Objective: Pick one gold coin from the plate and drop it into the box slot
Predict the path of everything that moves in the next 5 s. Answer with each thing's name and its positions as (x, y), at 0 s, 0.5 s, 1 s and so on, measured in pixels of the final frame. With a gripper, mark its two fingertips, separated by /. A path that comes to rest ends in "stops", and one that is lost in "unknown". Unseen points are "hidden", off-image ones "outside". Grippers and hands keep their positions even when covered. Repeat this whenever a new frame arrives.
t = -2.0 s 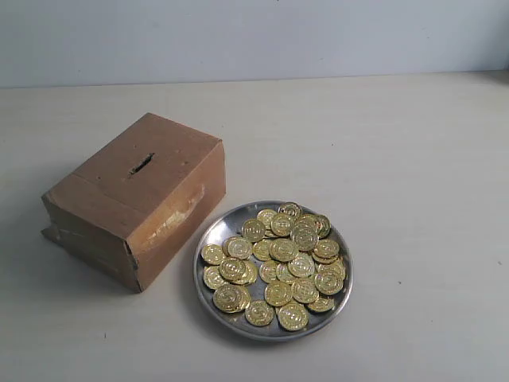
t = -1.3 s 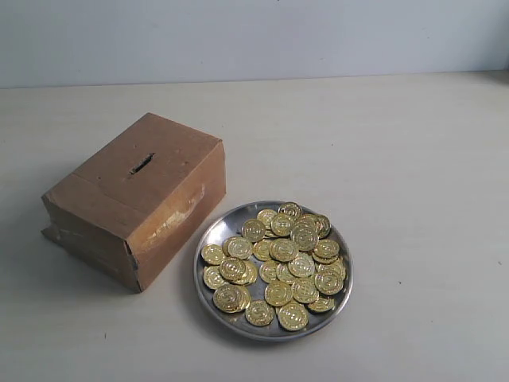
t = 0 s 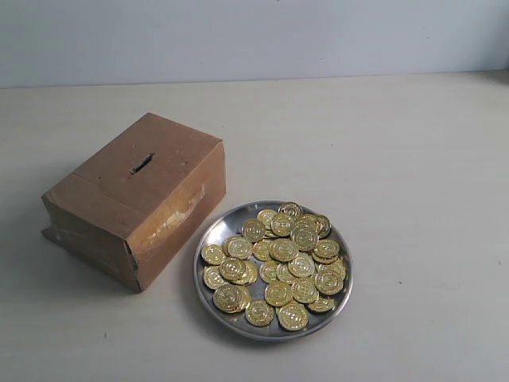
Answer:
robot's right gripper: outside outside outside (499, 143)/(499, 142) (396, 161)/(396, 161) (322, 195)/(322, 195) (301, 212)/(301, 212) (280, 276)/(288, 244) (279, 264)/(289, 232) (275, 261)/(287, 231) (275, 266)/(286, 239)

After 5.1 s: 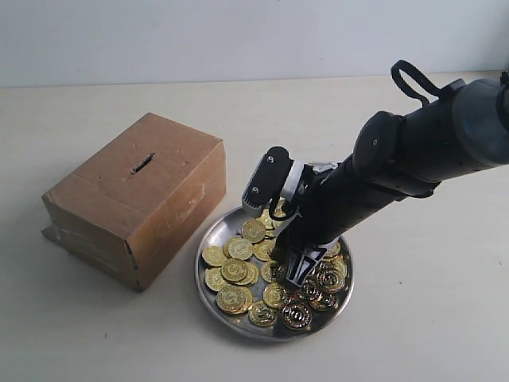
gold coin: (284, 250) (284, 250) (284, 250) hidden hidden (264, 248) (260, 238) (253, 220) (253, 195) (254, 186) (253, 191)
robot's left gripper: outside outside outside outside outside outside outside outside outside outside (149, 167)/(163, 144)
robot's right gripper: (275, 261)/(286, 234) (275, 260)/(287, 233) (274, 265)/(287, 234) (272, 264)/(286, 234) (272, 261)/(284, 238) (270, 254)/(281, 230) (254, 259)/(264, 231) (249, 242)/(259, 212) (249, 204)/(262, 176) stops

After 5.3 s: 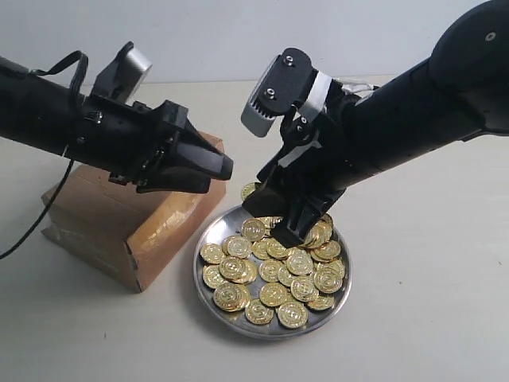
gold coin: (253, 193) hidden hidden (252, 196) hidden hidden hidden hidden (130, 136) (134, 149) (137, 157)
robot's left gripper: (215, 186)/(239, 171) (241, 214)/(265, 196) (250, 207)/(269, 190) (252, 207)/(270, 190) (252, 207)/(270, 190) (260, 199)/(262, 197) (261, 198)/(262, 197) (232, 178)/(233, 178) (132, 135)/(134, 136) (137, 144)/(139, 144) (141, 158)/(143, 158)
robot's right gripper: (248, 209)/(261, 182) (248, 212)/(262, 185) (248, 212)/(262, 185) (248, 212)/(261, 185) (246, 211)/(260, 184) (245, 210)/(259, 183) (245, 218)/(264, 179) (277, 235)/(287, 219) (283, 232)/(283, 232) stops

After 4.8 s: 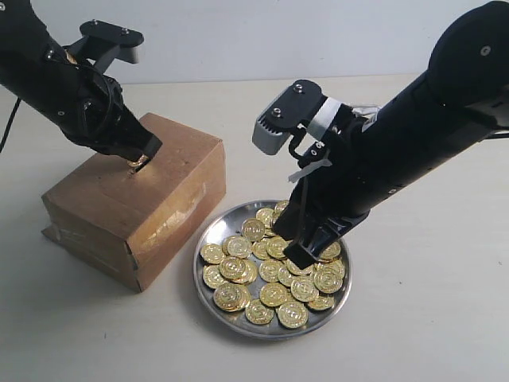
robot's left gripper: (141, 156)/(142, 156) (142, 157)/(143, 158) (143, 157)/(144, 158) (141, 162)/(149, 166) (125, 149)/(157, 164) (85, 61)/(124, 79) outside outside outside stops
robot's right gripper: (280, 232)/(280, 231) (279, 231)/(279, 231) (279, 231)/(279, 231) (279, 231)/(279, 231) (279, 231)/(279, 231) (277, 218)/(277, 218) (277, 218)/(277, 218) (278, 190)/(278, 190) (368, 18)/(368, 17) outside outside

